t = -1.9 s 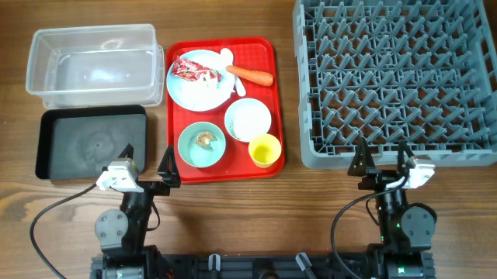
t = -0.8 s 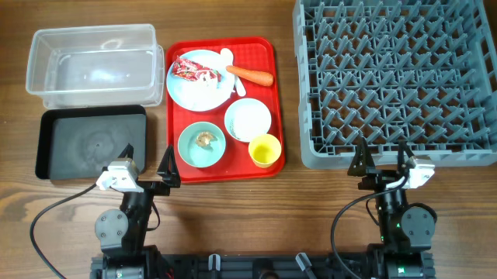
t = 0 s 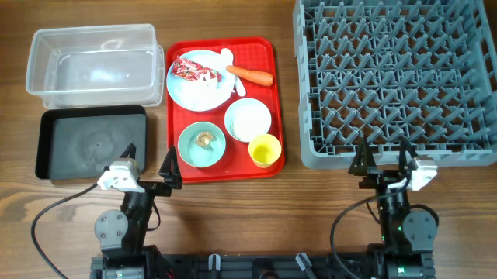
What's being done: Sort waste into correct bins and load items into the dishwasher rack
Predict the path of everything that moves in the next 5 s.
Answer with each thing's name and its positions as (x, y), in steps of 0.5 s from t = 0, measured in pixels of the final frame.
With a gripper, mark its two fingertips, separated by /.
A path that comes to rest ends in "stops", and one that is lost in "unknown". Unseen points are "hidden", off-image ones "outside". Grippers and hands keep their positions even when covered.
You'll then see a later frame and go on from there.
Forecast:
crumpled white napkin: (202, 91) (202, 91) (202, 91) (202, 91) (196, 93) (156, 87) (116, 81) stops
red snack wrapper: (195, 71) (195, 71) (195, 71) hidden (201, 73) (201, 75) (200, 77) (202, 77) (207, 78) (208, 80) (207, 83)
robot's left gripper: (134, 145)/(172, 147) (130, 128)/(171, 131) (156, 80)/(196, 78) (189, 89)/(221, 81) (206, 92)/(206, 92) (143, 29)/(143, 29) (93, 65)/(127, 48) (183, 49)/(217, 54) (198, 70)/(226, 82) (212, 77)/(212, 77) (194, 71)/(216, 66)
robot's right gripper: (363, 137)/(402, 138) (358, 129)/(405, 116) (343, 87)/(384, 76) (331, 92)/(367, 84) (331, 94)/(366, 86) stops

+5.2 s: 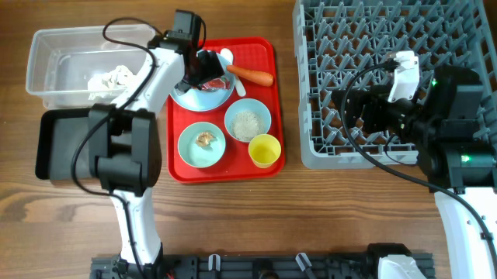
red snack wrapper: (207, 83) (213, 81) (216, 82) (217, 84) (215, 82) (208, 84) (126, 62) (108, 70) stops
light blue bowl: (248, 120) (248, 120) (248, 120) (248, 120) (248, 120) (248, 120) (248, 120) (248, 120) (247, 121) (244, 129) (242, 131)
white rice: (248, 125) (248, 125) (248, 125) (248, 125) (248, 125) (248, 125) (248, 125) (248, 125) (247, 126) (244, 134) (243, 136)
robot's left gripper: (192, 85)/(220, 73) (207, 80)/(207, 80) (199, 65)/(202, 64) (199, 79)/(224, 68) (208, 79)/(210, 78) (201, 75)/(201, 75) (99, 55)/(101, 53) (113, 59)/(144, 42) (201, 127)/(226, 126) (214, 144)/(236, 146) (216, 141)/(236, 141)

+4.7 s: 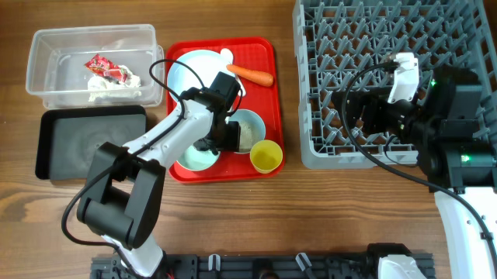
mint green bowl: (197, 148) (197, 148) (195, 149) (191, 152) (190, 154) (191, 156) (187, 153) (174, 145) (140, 130) (116, 123) (103, 118)
brown food scrap: hidden hidden hidden hidden hidden hidden hidden hidden (139, 138) (118, 137) (106, 142)
light blue bowl: (242, 131) (242, 131) (241, 133) (238, 139) (237, 141) (237, 141) (235, 142) stops
white rice: (243, 136) (243, 136) (242, 139) (239, 144) (238, 146) (238, 146) (235, 147) stops
robot's left gripper: (214, 147)/(235, 148) (212, 142)/(232, 141) (210, 154)/(228, 157) (212, 154)/(226, 156) (201, 161)/(222, 164) (205, 165)/(218, 167) (206, 166)/(207, 166) (206, 143)/(206, 143) (146, 116)/(146, 116) (100, 111)/(100, 111) (87, 107)/(87, 107)

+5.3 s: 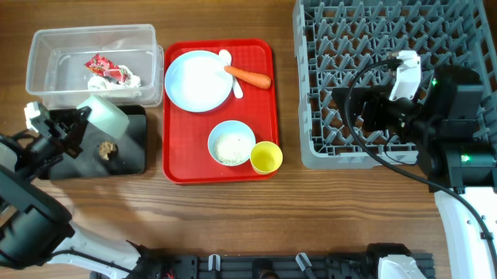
mint green bowl: (105, 116) (168, 128) (180, 139) (183, 140) hidden hidden (183, 141) stops
robot's left gripper: (91, 109)/(91, 109) (187, 130)/(187, 130) (197, 133)/(201, 132) (182, 135)/(204, 130) (186, 161)/(212, 158) (200, 147)/(223, 144) (199, 140)/(221, 135) (224, 144)/(241, 149) (229, 158)/(244, 170) (235, 160)/(239, 163) (244, 140)/(250, 146)
robot's right gripper: (334, 92)/(369, 88) (333, 92)/(369, 89) (333, 93)/(369, 90) (333, 96)/(368, 93) (331, 98)/(366, 95) (269, 93)/(299, 84) (259, 93)/(288, 86) (277, 90)/(308, 87) (277, 93)/(308, 91) stops

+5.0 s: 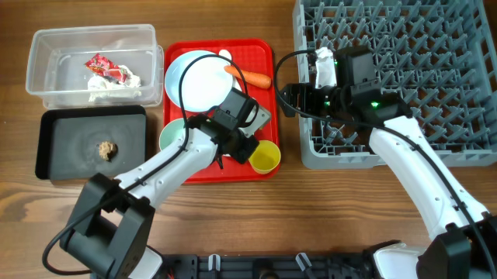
light blue bowl: (230, 136) hidden hidden hidden (106, 141) (104, 129) (84, 123) (86, 115) (83, 120) (107, 111) (148, 88)
white rice: hidden hidden hidden hidden (101, 150) (98, 143) (81, 153) (84, 151) (87, 148) stops
robot's left gripper: (244, 140)/(250, 146) (249, 139)/(249, 139) (249, 123)/(249, 123) (190, 117)/(190, 117) (119, 125)/(119, 125) (109, 116)/(110, 115) (82, 112)/(82, 112) (77, 104)/(77, 104) (64, 111)/(64, 111) (69, 113)/(69, 113) (223, 77)/(223, 77)
robot's right gripper: (277, 97)/(310, 93) (277, 97)/(310, 94) (278, 95)/(311, 92) (314, 71)/(348, 73) (314, 75)/(348, 77) (314, 78)/(348, 82) (314, 79)/(348, 83) (314, 81)/(348, 85) stops

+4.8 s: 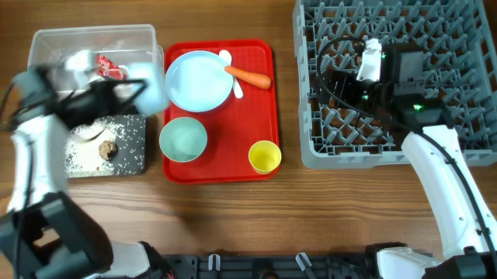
light blue bowl: (148, 88) hidden (234, 115) (237, 120) stops
orange carrot: (249, 78) (249, 78) (249, 78) (249, 78) (249, 78) (249, 78) (249, 78) (250, 78) (251, 78) (233, 70) (167, 44)
robot's left gripper: (152, 81)/(152, 81) (258, 103)/(258, 103) (245, 117)/(255, 120) (239, 109)/(266, 116) (225, 47)/(253, 46) (239, 68)/(267, 71) (248, 77)/(269, 71) (249, 82)/(266, 69) (252, 79)/(263, 72) (247, 67)/(253, 63) (129, 52)/(137, 46)

